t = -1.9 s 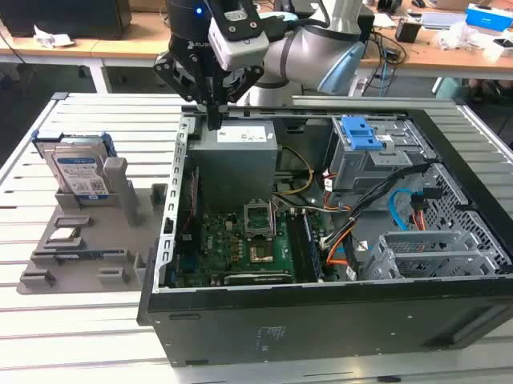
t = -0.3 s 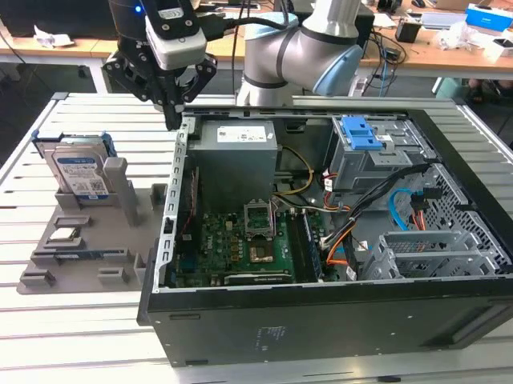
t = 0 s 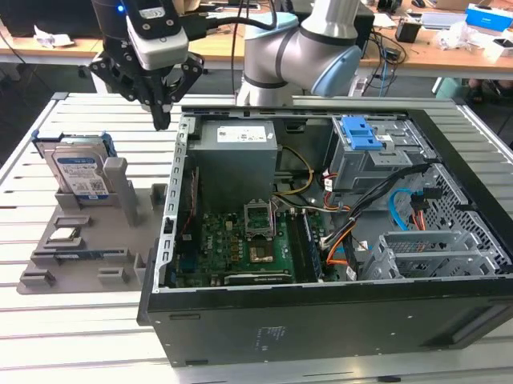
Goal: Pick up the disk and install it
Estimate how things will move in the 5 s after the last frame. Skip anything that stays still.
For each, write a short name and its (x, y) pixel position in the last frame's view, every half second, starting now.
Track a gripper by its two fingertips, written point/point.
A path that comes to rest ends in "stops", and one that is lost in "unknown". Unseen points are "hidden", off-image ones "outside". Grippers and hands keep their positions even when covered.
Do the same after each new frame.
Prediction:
robot gripper: (159, 129)/(166, 128) (146, 129)/(153, 128) (134, 129)/(142, 128) (125, 129)/(133, 128) (117, 129)/(125, 128) (107, 129)/(115, 128) (98, 129)/(106, 128) (88, 129)/(96, 128) (79, 129)/(87, 128) (70, 129)/(78, 128) (63, 129)/(71, 128)

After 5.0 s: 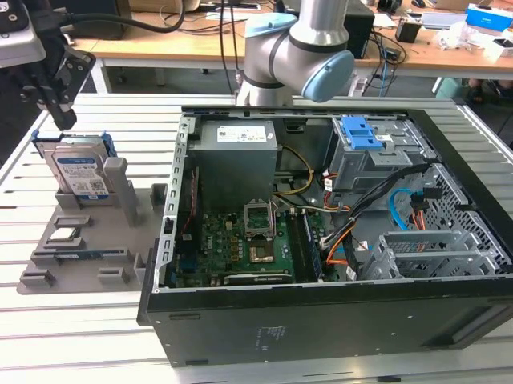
robot gripper: (63, 129)/(71, 128) (55, 129)/(63, 128) (47, 128)/(55, 128) (38, 128)/(46, 127) (33, 128)/(41, 127) (28, 128)/(36, 127) (17, 128)/(25, 127) (7, 128)/(15, 127) (1, 128)/(7, 127) outside outside

